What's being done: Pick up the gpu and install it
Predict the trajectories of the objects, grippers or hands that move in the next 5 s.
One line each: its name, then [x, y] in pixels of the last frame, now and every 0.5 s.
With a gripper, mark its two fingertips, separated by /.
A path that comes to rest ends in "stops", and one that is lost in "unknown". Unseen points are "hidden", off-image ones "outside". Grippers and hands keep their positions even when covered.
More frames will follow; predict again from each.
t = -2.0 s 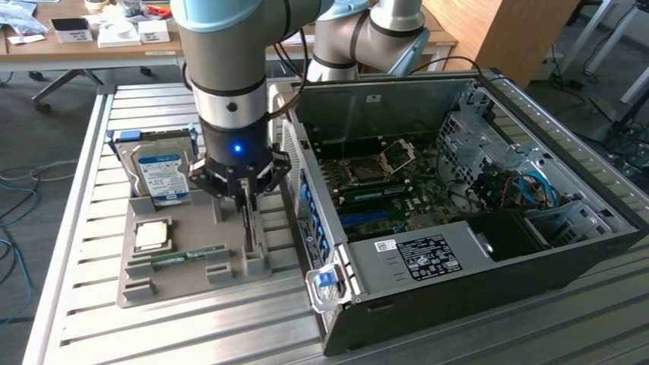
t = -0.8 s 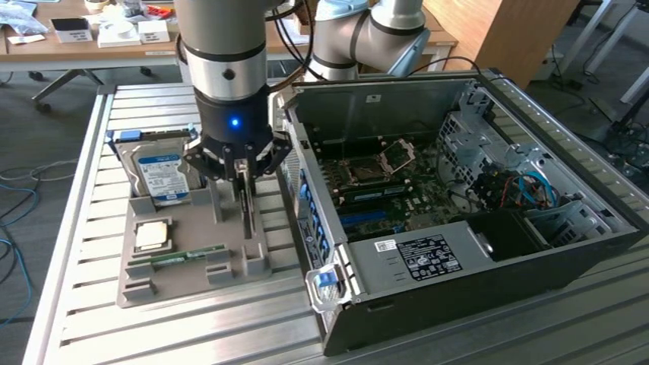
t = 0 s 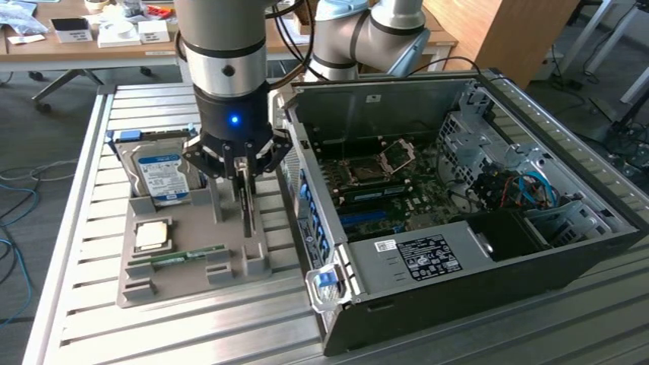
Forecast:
graphics card: [244, 196] [244, 196] [244, 195] [243, 193] [243, 187] [243, 180] [242, 173] [242, 168] stops
gripper: [252, 189]/[239, 191] [252, 189]/[239, 191] [252, 189]/[239, 191] [251, 185]/[239, 187] [251, 180]/[238, 182] [250, 174]/[237, 175] [250, 168]/[237, 169] [249, 162]/[236, 163] stops

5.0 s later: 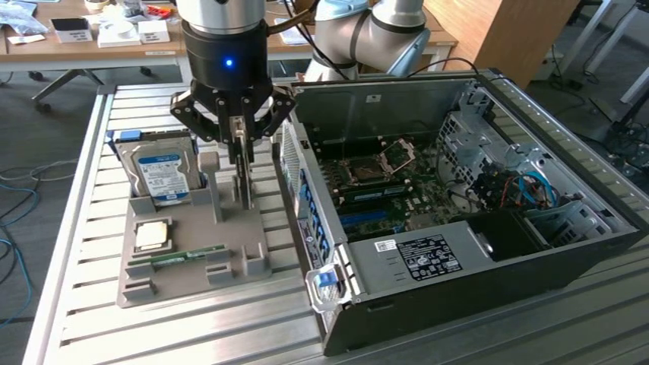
graphics card: [241, 163] [241, 160] [241, 156] [240, 150] [240, 145] [240, 140] [239, 135] [238, 125] [238, 120] [237, 117] [237, 115]
gripper: [249, 159]/[235, 160] [249, 156]/[235, 158] [249, 152]/[235, 154] [248, 147]/[234, 148] [248, 142]/[233, 144] [247, 138]/[233, 140] [247, 133]/[232, 134] [246, 123]/[231, 125] [246, 120]/[230, 121] stops

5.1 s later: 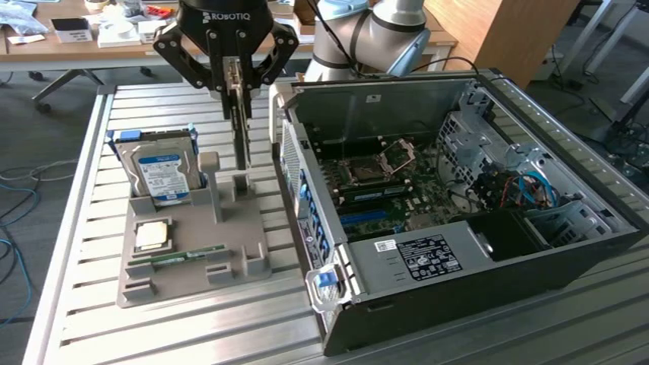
graphics card: [237, 115] [246, 114] [255, 114] [264, 113] [272, 113] [284, 112] [297, 111] [310, 110] [322, 109] [332, 109] [342, 109]
gripper: [245, 115]/[230, 116] [246, 115]/[230, 116] [251, 114]/[236, 115] [261, 113]/[246, 114] [274, 111]/[259, 113] [288, 110]/[274, 111] [301, 109]/[287, 110] [312, 107]/[298, 108] [323, 106]/[309, 107] [334, 105]/[320, 106] [344, 104]/[331, 105]

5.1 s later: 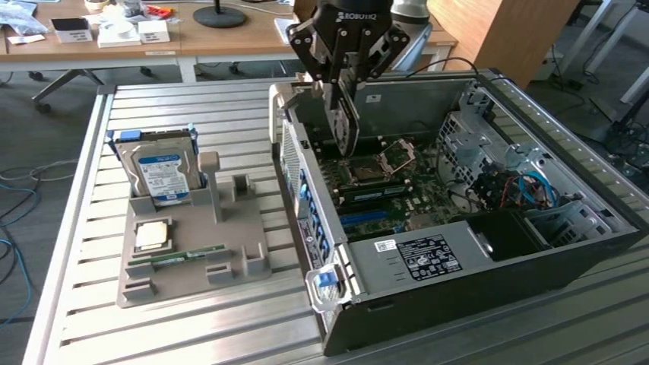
graphics card: [344, 108] [347, 108] [349, 108] [357, 108] [360, 107] [363, 107] [365, 106] stops
gripper: [346, 104]/[332, 105] [349, 104]/[336, 105] [349, 104]/[336, 104] [362, 102]/[349, 103] [362, 102]/[349, 103] [364, 102]/[351, 103] [368, 102]/[355, 103] stops

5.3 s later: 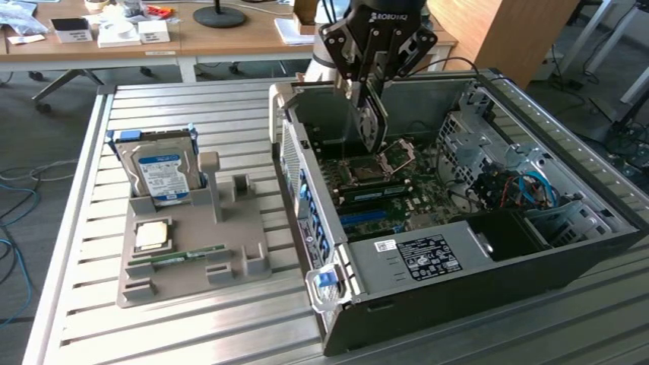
graphics card: [369, 106] [373, 106] [378, 105] [385, 104] [392, 104] [398, 104] [405, 103] [412, 103] [420, 102] [427, 101] [435, 100]
gripper: [371, 101]/[358, 102] [375, 101]/[363, 102] [382, 100]/[369, 101] [389, 100]/[377, 101] [397, 99]/[384, 100] [403, 99]/[391, 99] [411, 98]/[399, 99] [419, 97]/[408, 98] [428, 96]/[417, 97] [437, 95]/[426, 96] [444, 95]/[433, 95]

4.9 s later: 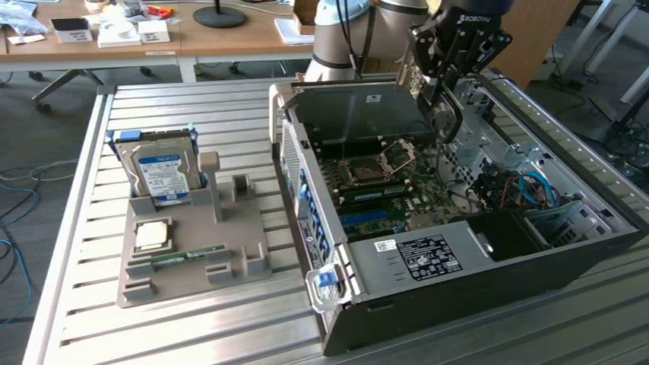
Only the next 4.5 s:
graphics card: [433, 100] [440, 100] [446, 99] [451, 98] [456, 98] [461, 98] [463, 97] [467, 97] [471, 97] [474, 96]
gripper: [443, 95]/[431, 95] [449, 94]/[438, 95] [455, 93]/[444, 94] [461, 93]/[450, 94] [467, 92]/[456, 93] [472, 92]/[461, 93] [472, 92]/[461, 93] [475, 91]/[465, 92] [480, 91]/[470, 92] [484, 91]/[474, 92]

